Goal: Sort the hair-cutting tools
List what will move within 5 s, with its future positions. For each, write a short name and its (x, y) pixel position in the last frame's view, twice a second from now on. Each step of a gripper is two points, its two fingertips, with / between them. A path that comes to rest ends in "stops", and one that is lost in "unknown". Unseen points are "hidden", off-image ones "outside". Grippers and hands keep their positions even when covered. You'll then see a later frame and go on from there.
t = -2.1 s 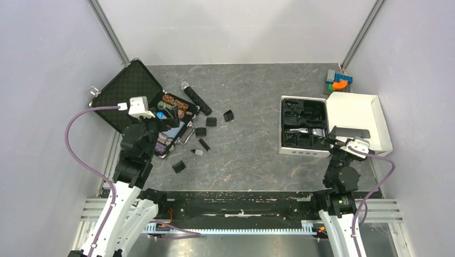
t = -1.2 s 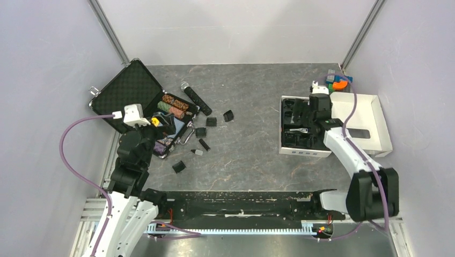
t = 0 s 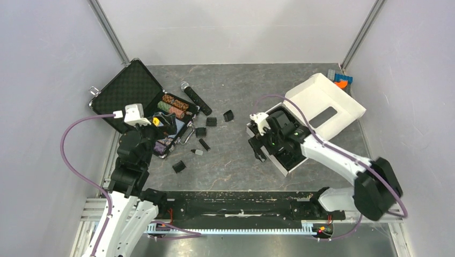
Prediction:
white hair clipper box with black tray: (306, 123) (306, 123) (300, 120) (282, 111) (282, 111) (282, 111) (280, 113) (275, 116) stops
robot's left gripper: (153, 116)/(174, 112) (154, 116)/(174, 112) (154, 116)/(174, 112) (154, 116)/(174, 112) (155, 116)/(175, 112) (156, 116)/(176, 113) (159, 118)/(179, 114) (180, 139)/(197, 131) (190, 150)/(207, 144) (190, 147)/(199, 141) (188, 154)/(194, 147)
robot's right gripper: (256, 155)/(270, 143) (299, 133)/(321, 136) (306, 133)/(326, 139) (293, 115)/(313, 116) (275, 111)/(296, 109) (245, 128)/(263, 120) (248, 140)/(265, 131) (256, 140)/(275, 130) (293, 134)/(314, 135) (297, 133)/(318, 135) (297, 132)/(318, 135)

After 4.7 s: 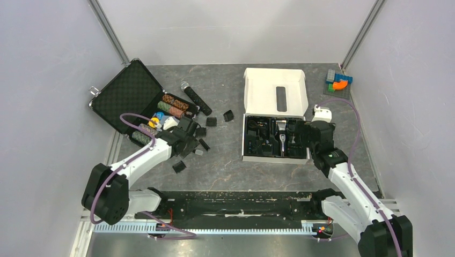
small oil bottle with black cap: (197, 152) (197, 152) (198, 152) (197, 152) (213, 143) (233, 137) (246, 142) (250, 146) stops
robot's left gripper: (188, 151)/(195, 144) (188, 155)/(194, 148) (191, 154)/(197, 148) (194, 152)/(196, 150) (205, 131)/(207, 130) (235, 131)/(238, 131) (247, 134)/(250, 135) (250, 139)/(253, 140) (251, 141)/(253, 142) (247, 140)/(255, 142) (233, 127)/(250, 129)
robot's right gripper: (297, 132)/(318, 135) (297, 132)/(319, 135) (297, 133)/(318, 135) (298, 132)/(319, 135) (296, 133)/(317, 136) (293, 134)/(314, 136) (291, 134)/(312, 136) (291, 135)/(311, 137) (291, 135)/(311, 137) (290, 136)/(310, 137) (276, 135)/(292, 131)

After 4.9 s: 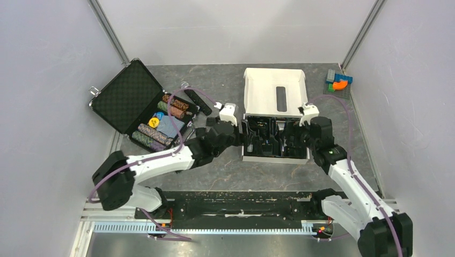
small black cleaning brush: hidden (204, 144) (204, 144) (204, 144) (204, 144) (204, 144) (204, 144) (204, 144) (205, 145) (214, 140) (225, 136)
robot's left gripper: (236, 129)/(253, 132) (181, 122)/(200, 116) (168, 123)/(189, 119) (167, 123)/(188, 120) (168, 123)/(189, 121) (172, 125)/(193, 123) (179, 135)/(199, 132) (192, 145)/(208, 140) (200, 146)/(209, 143) (206, 144)/(210, 143) (227, 135)/(230, 135)
robot's right gripper: (279, 135)/(296, 132) (256, 136)/(264, 129) (250, 139)/(253, 137) (249, 143)/(250, 142) (250, 143)/(250, 143) (249, 138)/(256, 132) (258, 134)/(275, 125) (260, 137)/(278, 128) (261, 137)/(278, 128) (257, 137)/(274, 128) (241, 135)/(256, 128)

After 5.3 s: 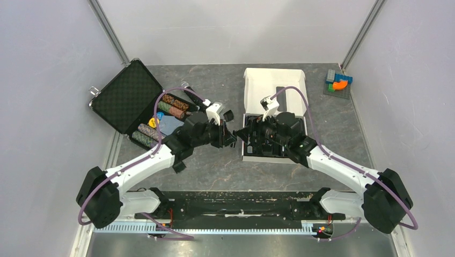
small black cleaning brush: (233, 140) (236, 141) (259, 127) (274, 120) (275, 122) (275, 124) (274, 125) stops
robot's left gripper: (233, 137)/(236, 138) (236, 137)/(239, 139) (233, 135)/(242, 140) (192, 114)/(211, 114) (173, 117)/(194, 114) (171, 117)/(192, 114) (170, 117)/(191, 113) (171, 117)/(191, 113) (171, 117)/(191, 114) (171, 117)/(191, 114) (170, 132)/(190, 128)
robot's right gripper: (236, 132)/(249, 125) (234, 132)/(240, 129) (241, 130)/(242, 129) (272, 113)/(274, 113) (274, 118)/(276, 118) (272, 120)/(274, 120) (271, 119)/(277, 118) (275, 123)/(275, 123) (273, 126)/(274, 126) (273, 127)/(274, 127) (272, 117)/(280, 116)

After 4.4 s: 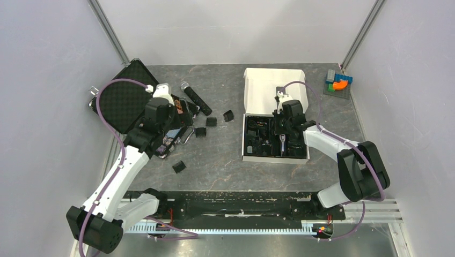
black clipper guard comb: (178, 167) (178, 167) (178, 167) (178, 167) (179, 166) (187, 158) (225, 150) (230, 152) (232, 152) (233, 151) (243, 142)
robot's left gripper: (171, 117)/(191, 114) (170, 127)/(191, 123) (169, 162)/(187, 154) (171, 171)/(186, 163) (173, 172)/(184, 165) (187, 160)/(198, 156) (220, 145)/(229, 150) (225, 148)/(233, 157) (229, 147)/(236, 156) (230, 146)/(237, 155) (228, 142)/(237, 154)
robot's right gripper: (273, 127)/(273, 127) (273, 118)/(279, 117) (269, 127)/(283, 124) (269, 127)/(284, 124) (269, 127)/(284, 123) (266, 128)/(280, 124) (247, 137)/(258, 130) (239, 139)/(247, 134) (235, 142)/(239, 139) (233, 143)/(234, 141) (233, 141)/(233, 141)

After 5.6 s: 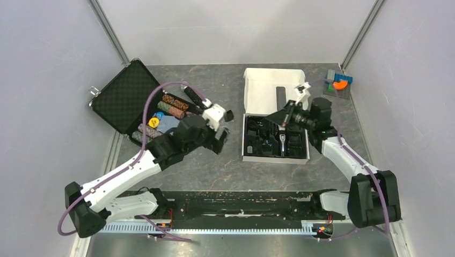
black clipper guard comb: (271, 118) (298, 116) (299, 121) (299, 121) (301, 119) (304, 117) (301, 120) (298, 124) stops
robot's left gripper: (208, 125)/(226, 138) (179, 121)/(200, 123) (175, 121)/(197, 123) (175, 121)/(197, 123) (176, 121)/(197, 123) (176, 121)/(197, 123) (179, 122)/(199, 124) stops
robot's right gripper: (267, 117)/(267, 117) (296, 114)/(296, 114) (296, 119)/(296, 119) (296, 118)/(296, 118) (297, 119)/(297, 119) (302, 117)/(306, 118) (298, 118)/(302, 119) (294, 125)/(298, 126) (294, 124)/(298, 125) stops

